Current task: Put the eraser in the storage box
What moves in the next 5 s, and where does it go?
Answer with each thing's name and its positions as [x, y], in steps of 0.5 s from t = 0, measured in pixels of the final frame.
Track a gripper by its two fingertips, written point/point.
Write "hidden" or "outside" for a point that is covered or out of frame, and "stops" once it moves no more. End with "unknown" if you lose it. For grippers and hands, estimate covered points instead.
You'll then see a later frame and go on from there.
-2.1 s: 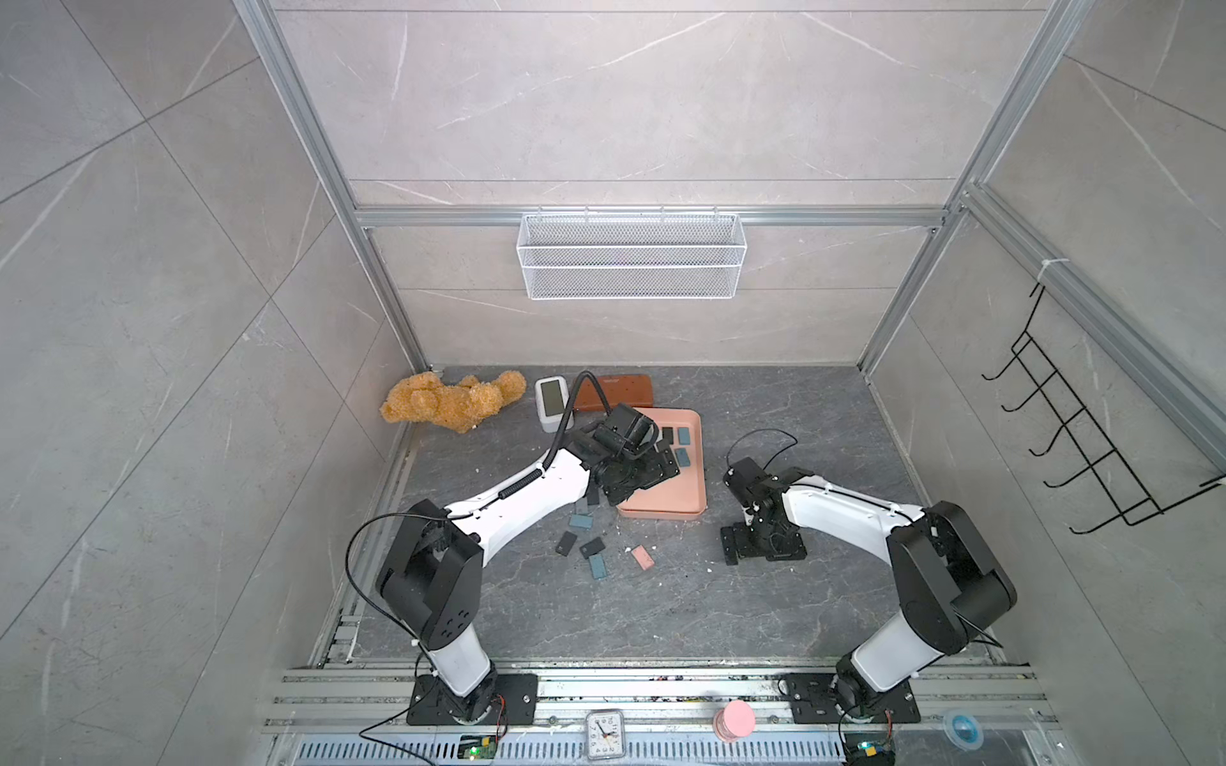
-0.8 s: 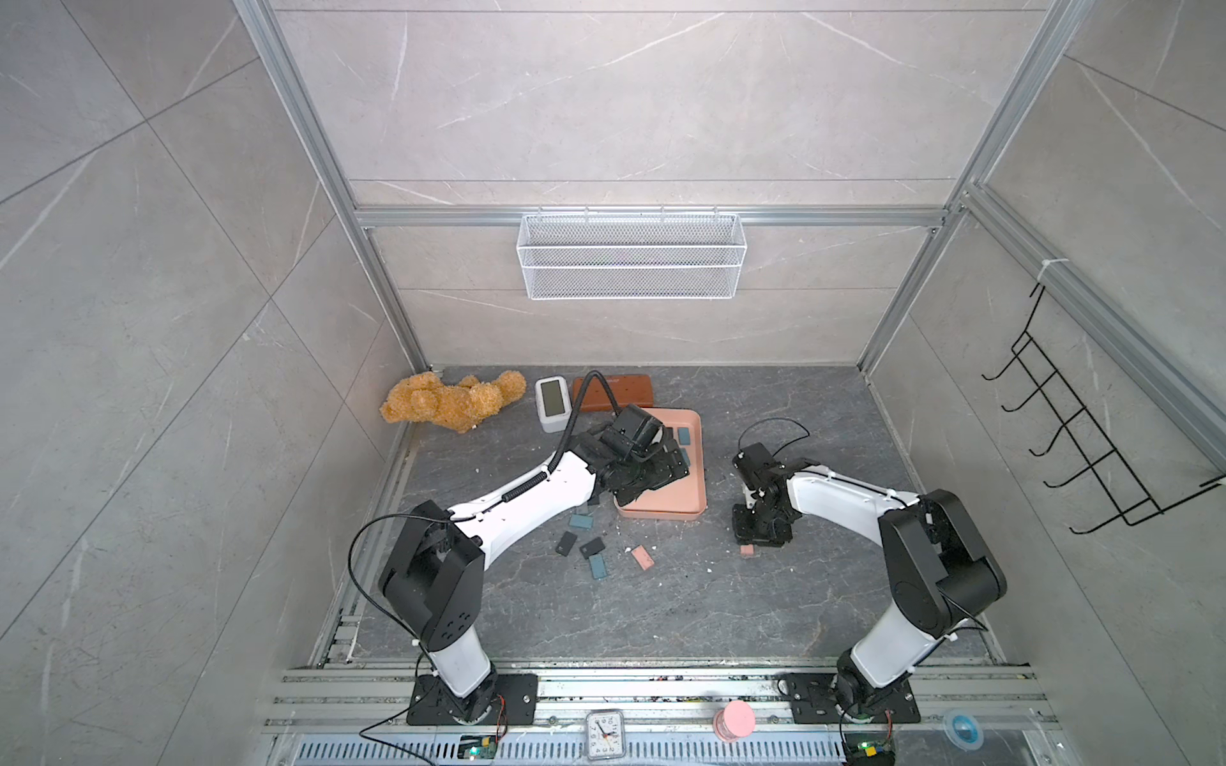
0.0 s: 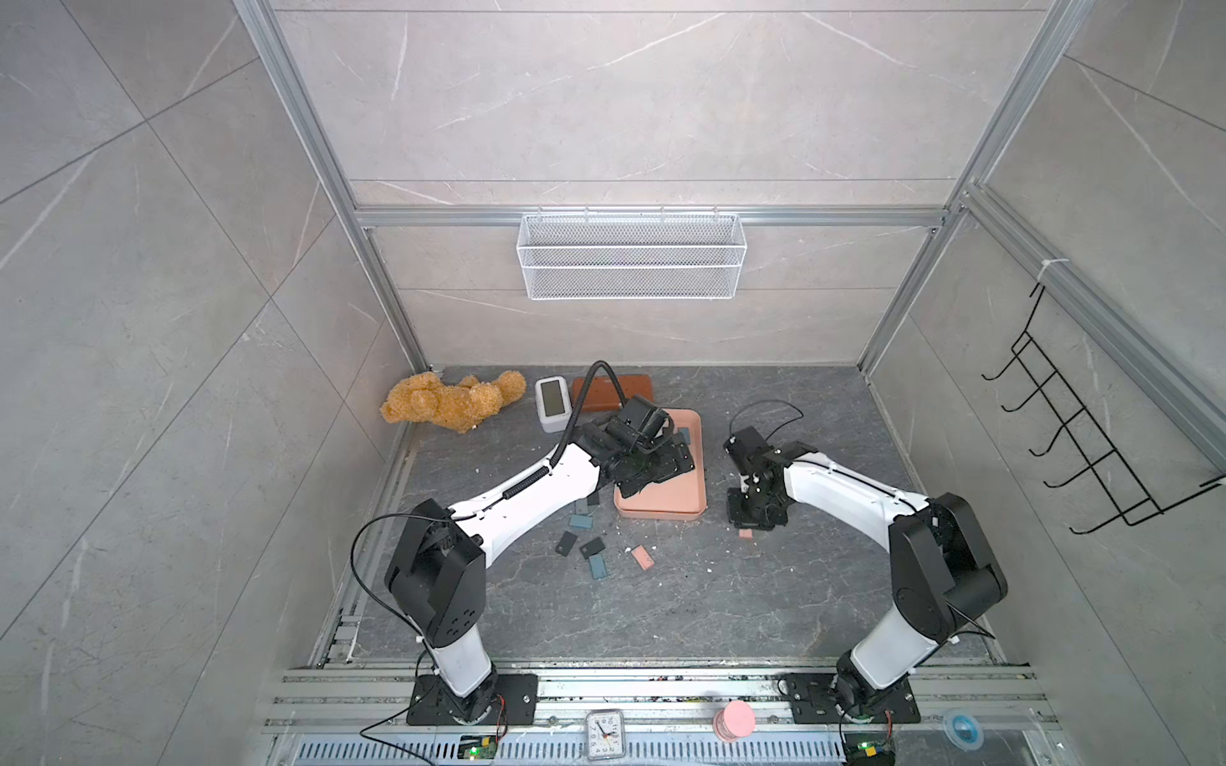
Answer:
robot's left gripper: [648, 480]/[691, 460] [613, 476]/[652, 453] [602, 471]/[640, 448] [599, 471]/[637, 448] [600, 468]/[637, 444] [597, 470]/[636, 447] [563, 470]/[608, 454] [536, 513]/[579, 500] [535, 553]/[574, 540] [538, 554]/[576, 547] [538, 556]/[573, 553]
robot's right gripper: [739, 525]/[749, 526] [695, 470]/[706, 471] [676, 477]/[686, 477] [677, 475]/[689, 474] [680, 478]/[694, 476] [679, 477]/[698, 475] [657, 463]/[695, 461] [641, 497]/[688, 492] [629, 511]/[676, 505] stops

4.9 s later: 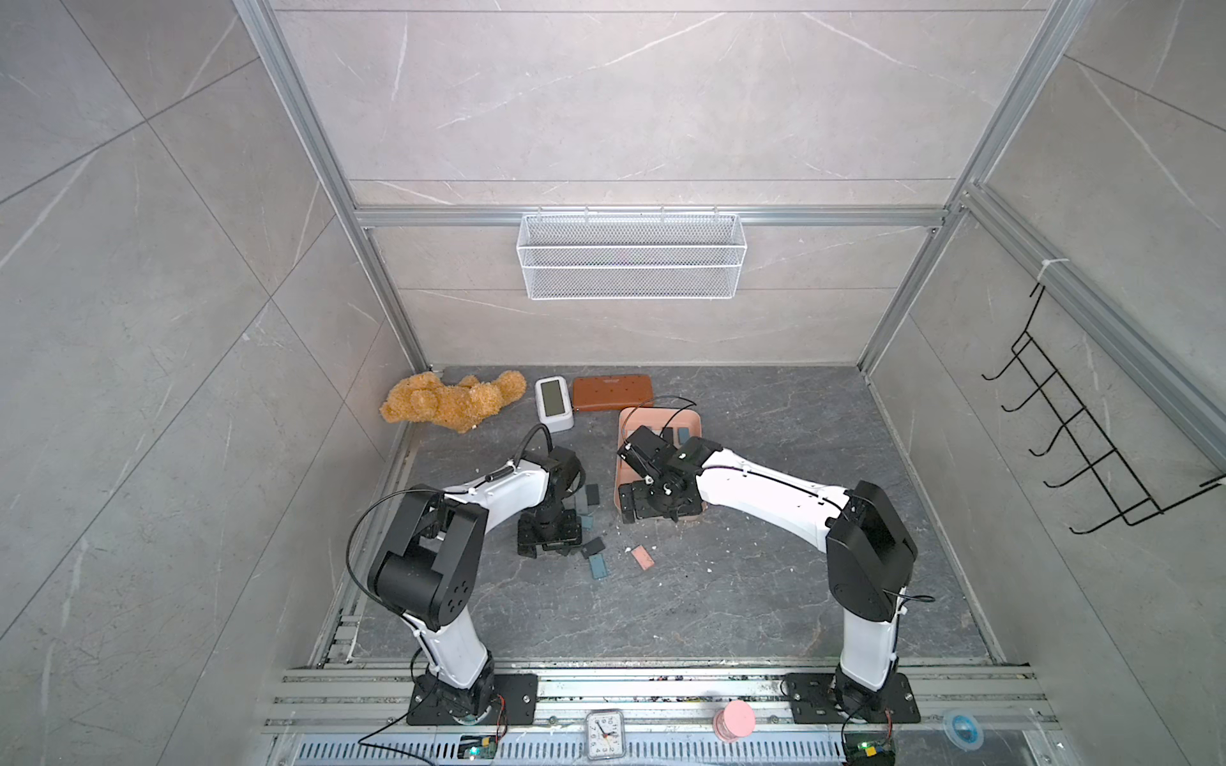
black eraser: [565, 544] [565, 544] [565, 544] [565, 544] [565, 544] [572, 526] hidden [661, 475] [669, 478] stops
robot's left gripper: [536, 556]/[572, 553] [547, 552]/[572, 551] [552, 552]/[572, 551] [553, 550]/[575, 549] [562, 546]/[573, 546] [569, 530]/[579, 530] [599, 473]/[609, 472] [651, 472]/[661, 471] [667, 477]/[676, 476] stops
robot's right gripper: [627, 512]/[675, 506] [628, 511]/[676, 506] [625, 513]/[672, 508] [616, 515]/[662, 512] [618, 515]/[664, 513] [621, 509]/[667, 508] [658, 477]/[703, 485] [700, 472]/[745, 488] [716, 482]/[761, 499] stops

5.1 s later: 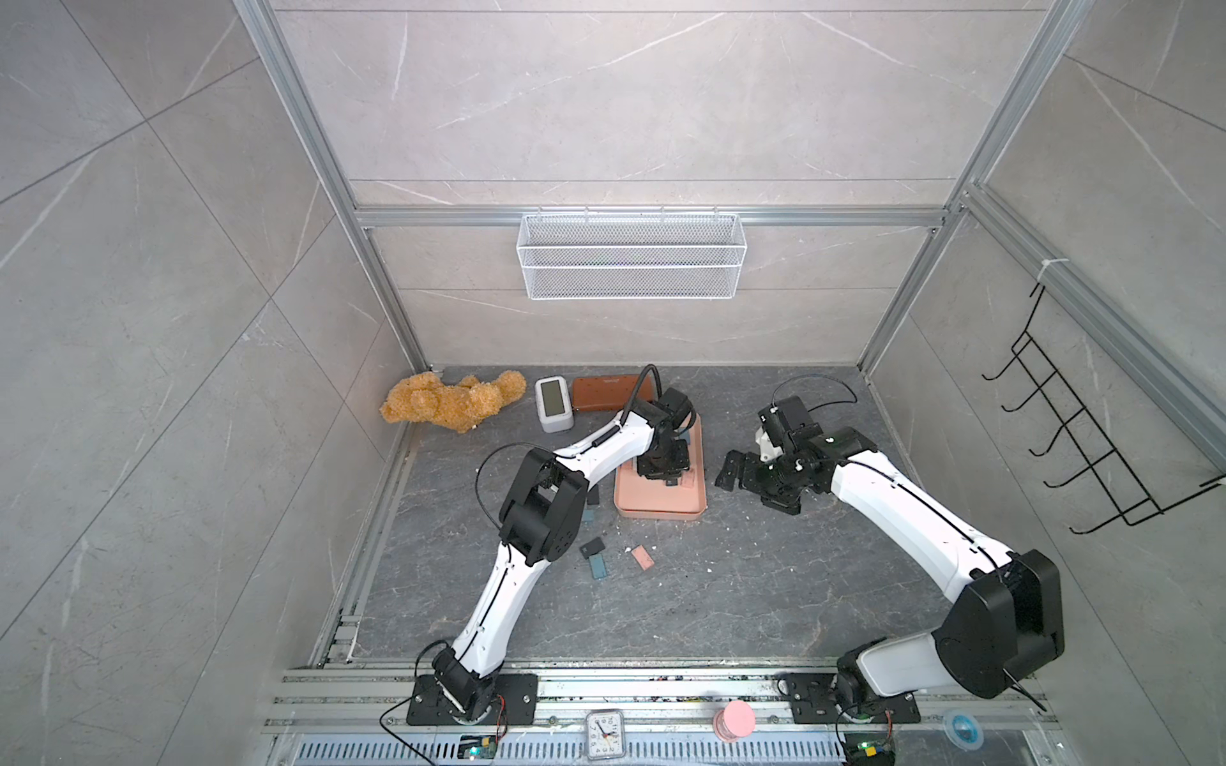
robot's left gripper: [670, 477]/[678, 476] [669, 477]/[678, 476] [669, 482]/[678, 482] [671, 483]/[679, 482] [670, 483]/[683, 482] [665, 481]/[685, 480] [637, 467]/[673, 463] [577, 493]/[621, 477] [556, 525]/[595, 498] [561, 534]/[597, 503] [561, 535]/[596, 503]
robot's right gripper: [717, 484]/[762, 502] [716, 483]/[761, 501] [716, 485]/[761, 502] [716, 485]/[761, 502] [716, 485]/[761, 502] [716, 484]/[761, 502] [708, 484]/[753, 499] [665, 528]/[712, 525] [637, 558]/[683, 544] [628, 568]/[663, 553] [634, 564]/[652, 556]

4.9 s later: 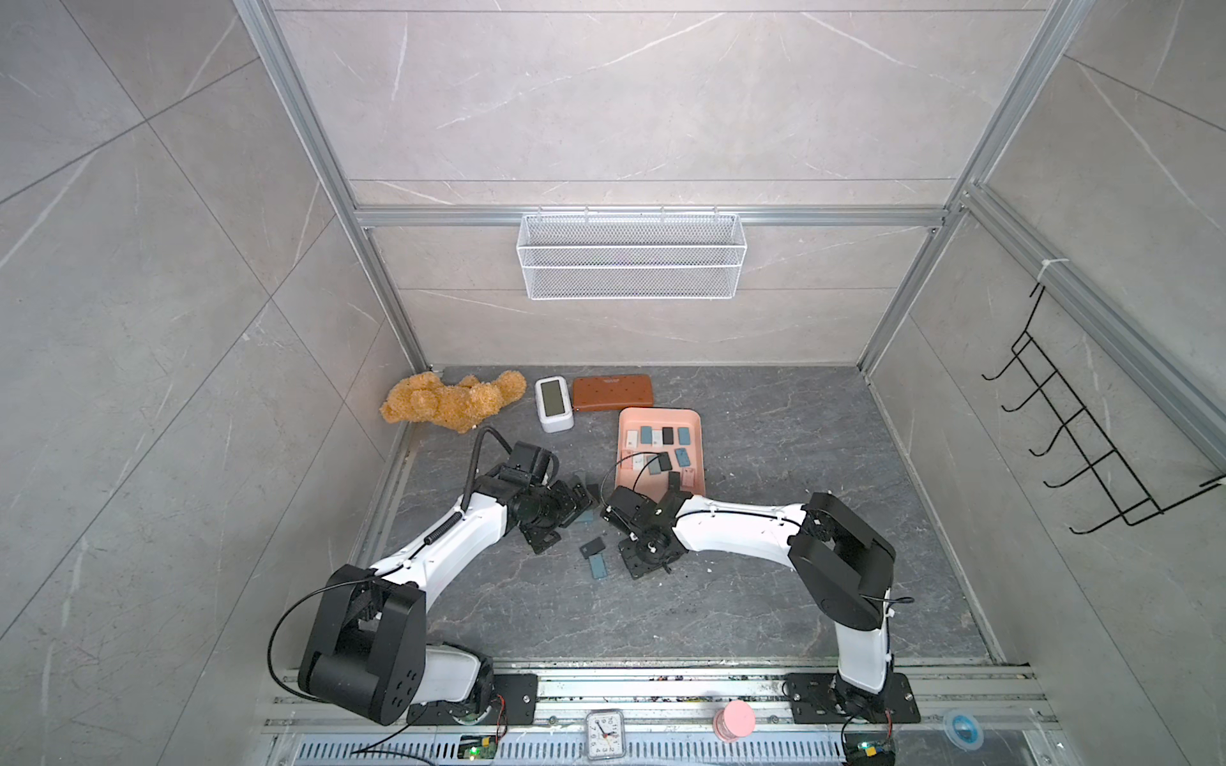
robot's left gripper: [561, 536]/[596, 504] [562, 535]/[596, 503] [568, 514]/[602, 482] stops
robot's right gripper: [632, 566]/[654, 556] [637, 556]/[646, 552] [629, 486]/[638, 485] [649, 493]/[658, 492] [653, 483]/[662, 483] [653, 487]/[662, 486] [654, 486]/[663, 486] [659, 476]/[668, 476] [657, 476]/[670, 476] stops

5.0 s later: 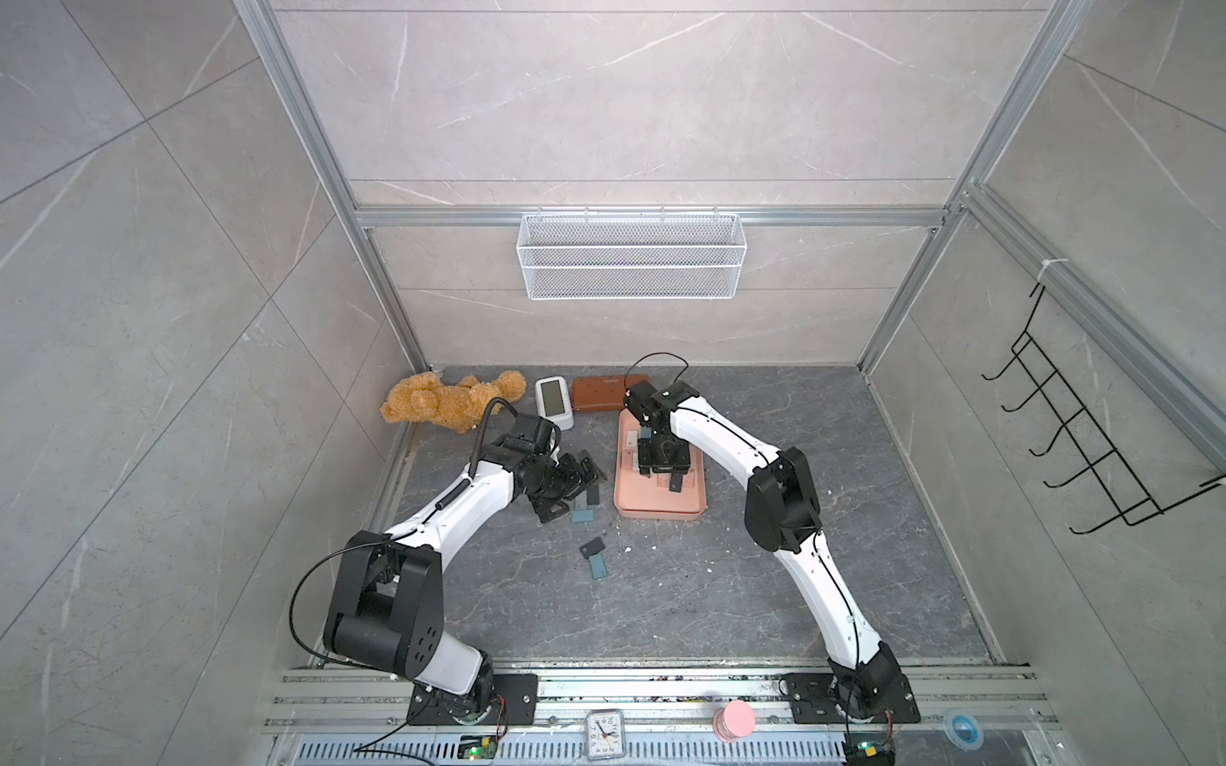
blue eraser: [598, 567] [598, 567] [598, 567] [598, 567] [599, 567] [603, 562] [621, 507] [633, 479] [641, 475] stops
robot's left gripper: [570, 507]/[605, 478] [557, 517]/[594, 497] [583, 547]/[619, 540] [590, 569]/[619, 565] [591, 572]/[609, 568] [595, 571]/[606, 568] [622, 503]/[632, 501] [630, 474]/[639, 473] [638, 481]/[647, 480] stops
robot's right gripper: [649, 475]/[673, 475] [632, 483]/[679, 483] [650, 510]/[696, 512] [670, 511]/[716, 516] [678, 515]/[723, 519] [676, 506]/[721, 511] [681, 483]/[725, 493] [693, 476]/[736, 489] [699, 471]/[742, 485] stops

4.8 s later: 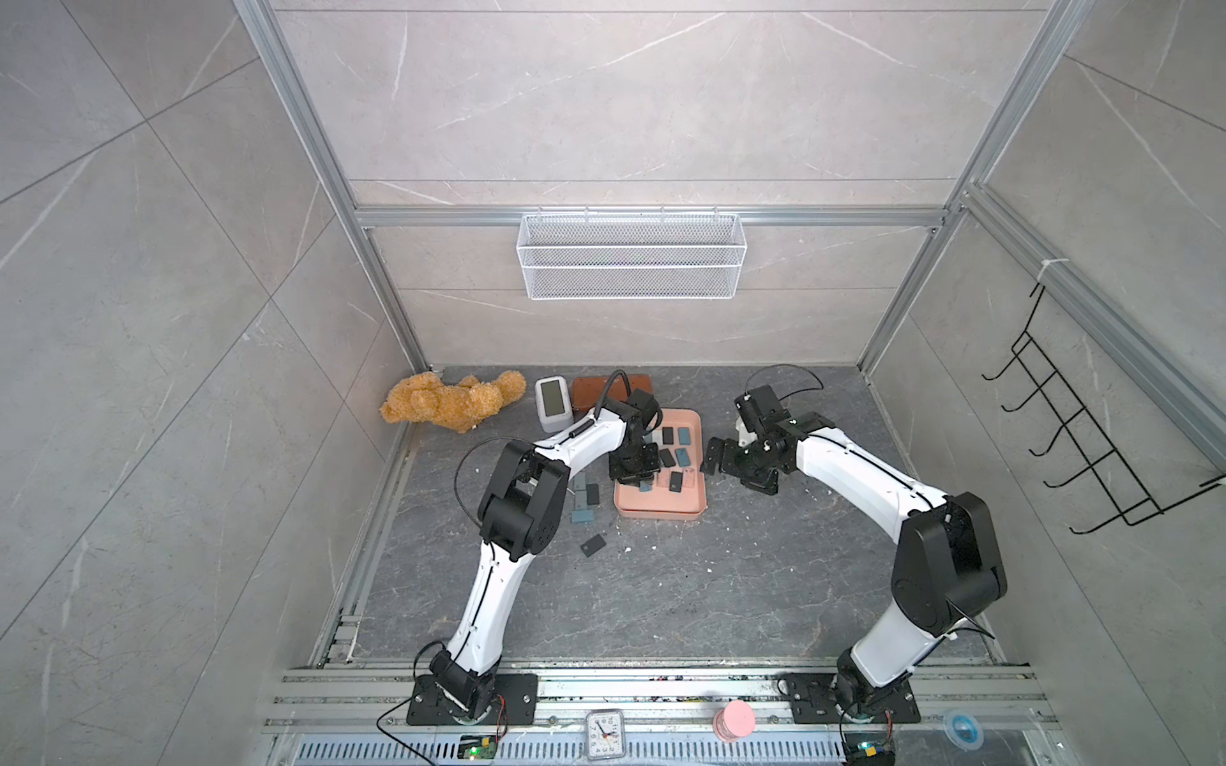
robot's left gripper: [642, 484]/[652, 482] [642, 484]/[653, 482] [641, 482]/[656, 479] [635, 483]/[661, 478] [612, 469]/[655, 456] [548, 517]/[585, 486] [524, 556]/[551, 516] stops
robot's right gripper: [702, 469]/[744, 484] [704, 473]/[747, 489] [705, 473]/[748, 489] [707, 475]/[750, 490] [697, 483]/[743, 495] [637, 527]/[685, 533] [576, 551]/[620, 557] [569, 551]/[606, 558] [572, 552]/[605, 559] [580, 550]/[604, 556] [578, 545]/[603, 547]

